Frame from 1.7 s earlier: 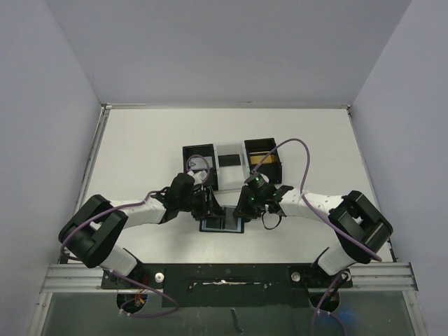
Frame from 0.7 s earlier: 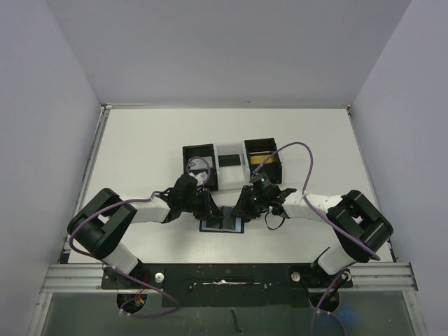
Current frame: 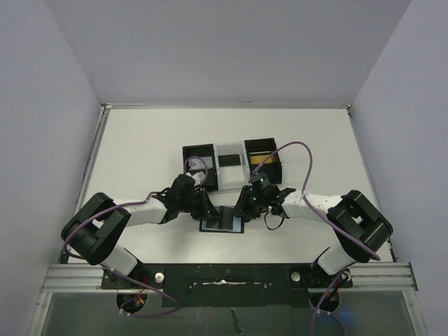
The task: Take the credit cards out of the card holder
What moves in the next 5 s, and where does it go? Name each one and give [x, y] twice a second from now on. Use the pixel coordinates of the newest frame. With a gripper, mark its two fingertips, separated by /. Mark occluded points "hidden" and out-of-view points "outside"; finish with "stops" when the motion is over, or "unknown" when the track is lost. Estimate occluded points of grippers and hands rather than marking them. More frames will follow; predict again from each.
black credit card: [226, 218] [225, 217] [225, 217] [226, 217] [226, 217] [224, 216] [222, 216] [218, 212] [212, 206] [202, 200] [199, 196]
robot's left gripper: [221, 216]/[221, 216] [220, 215]/[220, 215] [219, 216]/[220, 215] [222, 218]/[224, 217] [224, 219]/[224, 219] [220, 216]/[220, 216] [220, 216]/[220, 216] [223, 219]/[223, 219] [215, 211]/[215, 211] [202, 201]/[202, 201] [199, 201]/[199, 201]
robot's right gripper: [232, 214]/[235, 215] [233, 212]/[237, 213] [227, 215]/[232, 216] [227, 214]/[232, 216] [228, 214]/[232, 216] [232, 212]/[236, 213] [230, 213]/[235, 214] [228, 214]/[233, 215] [235, 212]/[239, 213] [219, 209]/[223, 209] [218, 213]/[224, 213]

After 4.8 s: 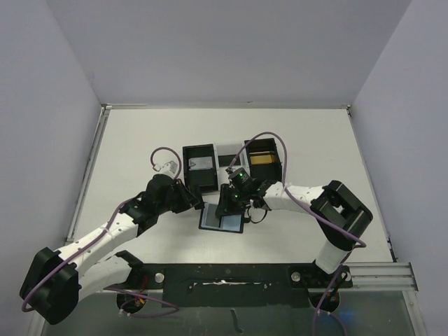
black credit card: [196, 197] [202, 195] [207, 192] [214, 189] [218, 189] [221, 189] [221, 188] [221, 187] [232, 176] [245, 167] [233, 162]
robot's left gripper: [199, 200]/[199, 200] [201, 200]/[201, 200] [209, 196]/[209, 196] [219, 192]/[219, 192] [221, 194]/[221, 194] [221, 194]/[221, 194] [221, 195]/[221, 195] [221, 194]/[221, 194] [213, 189]/[219, 191] [185, 190]/[197, 186] [171, 194]/[186, 190]
robot's right gripper: [217, 214]/[221, 214] [218, 201]/[230, 201] [240, 179]/[251, 180] [229, 181]/[233, 181] [223, 185]/[224, 184] [223, 184]/[223, 184] [223, 184]/[223, 183] [221, 187]/[221, 187] [232, 178]/[232, 178] [246, 170]/[246, 170] [243, 163]/[243, 163]

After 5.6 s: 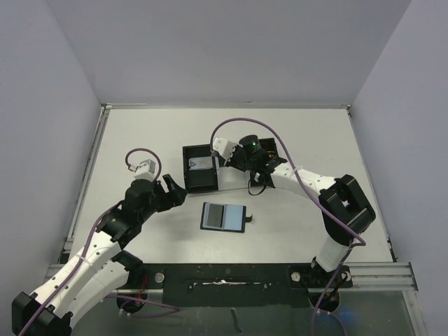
robot's left gripper: [171, 195]/[186, 191] [171, 197]/[187, 193] [171, 197]/[187, 193] [171, 197]/[186, 193] [172, 199]/[187, 195] [175, 200]/[190, 196] [179, 198]/[194, 194] [185, 196]/[199, 191] [191, 203]/[203, 198] [193, 204]/[203, 200] [200, 209]/[205, 207]
robot's right gripper: [233, 156]/[233, 156] [230, 151]/[230, 151] [230, 153]/[230, 153] [229, 157]/[229, 153] [228, 162]/[229, 155] [227, 163]/[229, 155] [232, 143]/[246, 134] [237, 175]/[252, 178] [221, 196]/[231, 200] [218, 206]/[226, 210] [219, 211]/[224, 213]

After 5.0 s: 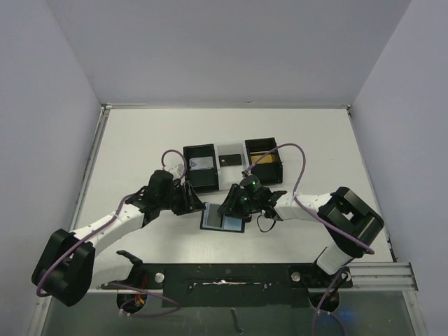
black credit card: [216, 216] [216, 216] [216, 216] [216, 216] [217, 216] [219, 216] [220, 216] [222, 215] [224, 215] stops
robot's left gripper: [200, 209]/[205, 207] [211, 214]/[215, 213] [209, 216]/[213, 216] [210, 218]/[212, 218] [210, 218]/[211, 218] [211, 217]/[211, 217] [211, 217]/[212, 217] [211, 216]/[212, 216] [209, 214]/[215, 214] [223, 206]/[227, 205] [219, 215]/[221, 215]
robot's right gripper: [219, 211]/[224, 213] [220, 212]/[223, 213] [221, 212]/[223, 213] [221, 213]/[223, 214] [223, 212]/[223, 212] [228, 212]/[228, 212] [224, 214]/[227, 216] [228, 214]/[229, 214] stops

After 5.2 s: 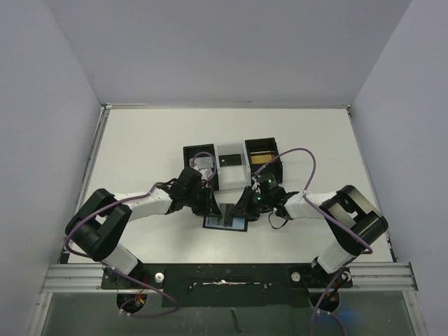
black credit card: [225, 215] [225, 215] [224, 215] [224, 215] [226, 214] [227, 213] [228, 213] [229, 213] [233, 210] [241, 194] [247, 177]
robot's left gripper: [218, 214]/[221, 214] [218, 215]/[219, 214] [218, 215]/[219, 215] [218, 215]/[219, 215] [220, 215]/[220, 215] [222, 216]/[222, 215] [221, 215]/[222, 215] [221, 216]/[222, 215] [221, 215]/[222, 215] [213, 209]/[217, 209] [193, 193]/[205, 192]
robot's right gripper: [230, 214]/[231, 214] [228, 213]/[231, 215] [226, 212]/[230, 215] [228, 214]/[229, 215] [232, 212]/[232, 212] [229, 211]/[230, 212] [227, 212]/[228, 213] [230, 213]/[230, 213] [233, 212]/[233, 212] [240, 192]/[240, 192] [250, 175]/[250, 175]

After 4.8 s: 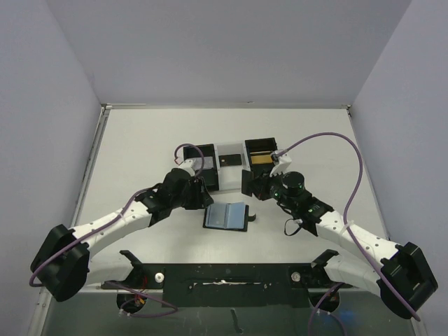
black credit card: [247, 183] [243, 171] [226, 163] hidden hidden hidden [230, 160] stops
robot's left gripper: [206, 201]/[212, 201] [178, 190]/[193, 187] [162, 195]/[178, 190] [160, 197]/[176, 192] [159, 197]/[175, 193] [159, 197]/[176, 193] [160, 198]/[177, 194] [160, 198]/[177, 194] [162, 199]/[178, 196] [159, 198]/[177, 194] [152, 192]/[171, 188]
robot's right gripper: [247, 182]/[247, 182] [248, 172]/[248, 172] [236, 157]/[236, 157] [231, 157]/[231, 157] [229, 155]/[229, 155] [228, 159]/[229, 153] [229, 160]/[230, 151] [229, 163]/[230, 153] [228, 163]/[231, 151] [236, 134]/[257, 125] [220, 180]/[242, 182]

